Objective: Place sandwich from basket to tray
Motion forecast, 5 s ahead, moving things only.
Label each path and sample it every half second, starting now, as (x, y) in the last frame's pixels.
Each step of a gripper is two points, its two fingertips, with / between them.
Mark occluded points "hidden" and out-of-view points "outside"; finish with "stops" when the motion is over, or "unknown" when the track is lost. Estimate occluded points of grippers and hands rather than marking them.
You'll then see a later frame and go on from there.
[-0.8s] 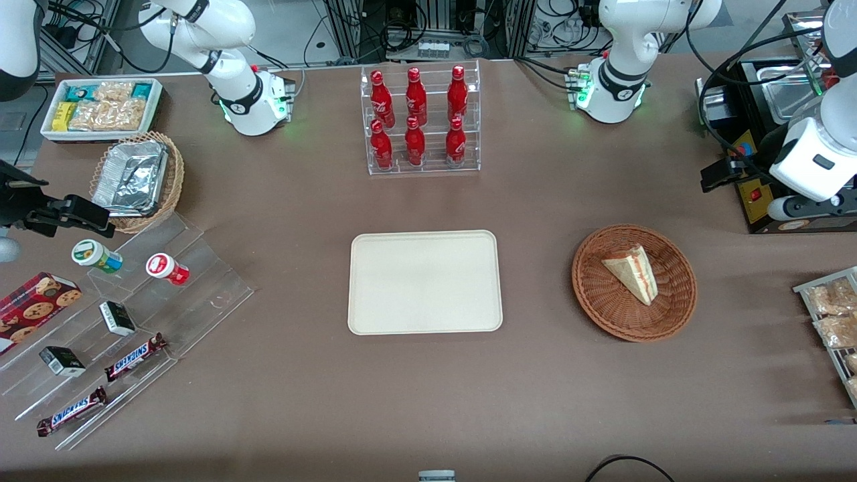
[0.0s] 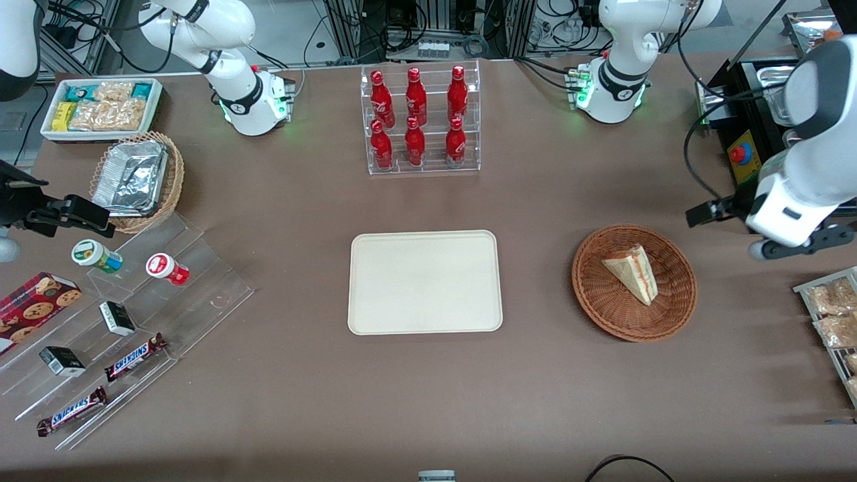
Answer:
wrapped triangular sandwich: (633, 272) (633, 272) (633, 272) (633, 272) (633, 273) (633, 274) (641, 275) (622, 273) (558, 269) (503, 272) (473, 276)
gripper: (692, 221)/(739, 210) (665, 251)/(703, 234) (646, 258)/(676, 236) (630, 268)/(659, 248) (625, 271)/(647, 253) (626, 265)/(635, 259) (650, 263)/(655, 259) (625, 259)/(631, 257) (559, 245)/(566, 244) (495, 253)/(502, 252) (473, 260)/(479, 260)

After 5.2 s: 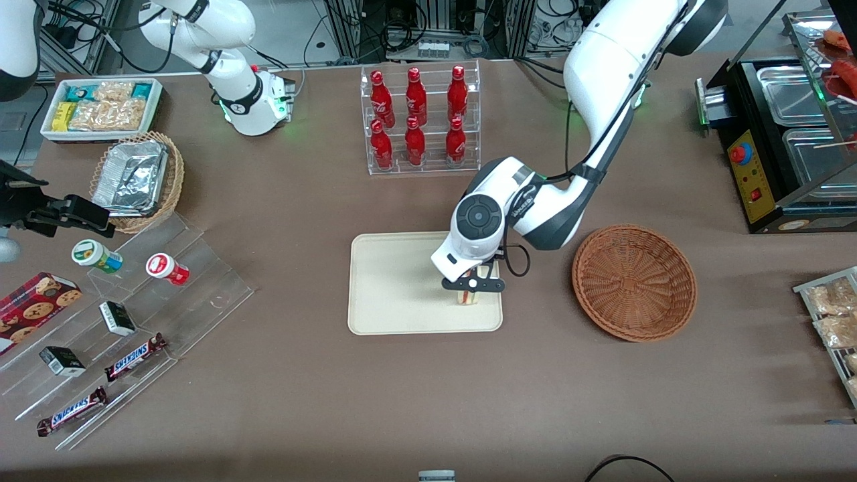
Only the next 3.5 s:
gripper: (470, 260)/(476, 260) (467, 265)/(473, 265) (461, 266)/(468, 266) (450, 268)/(477, 268) (453, 275)/(490, 273) (496, 296)/(538, 288) (557, 311)/(600, 298) (591, 302)/(635, 286)

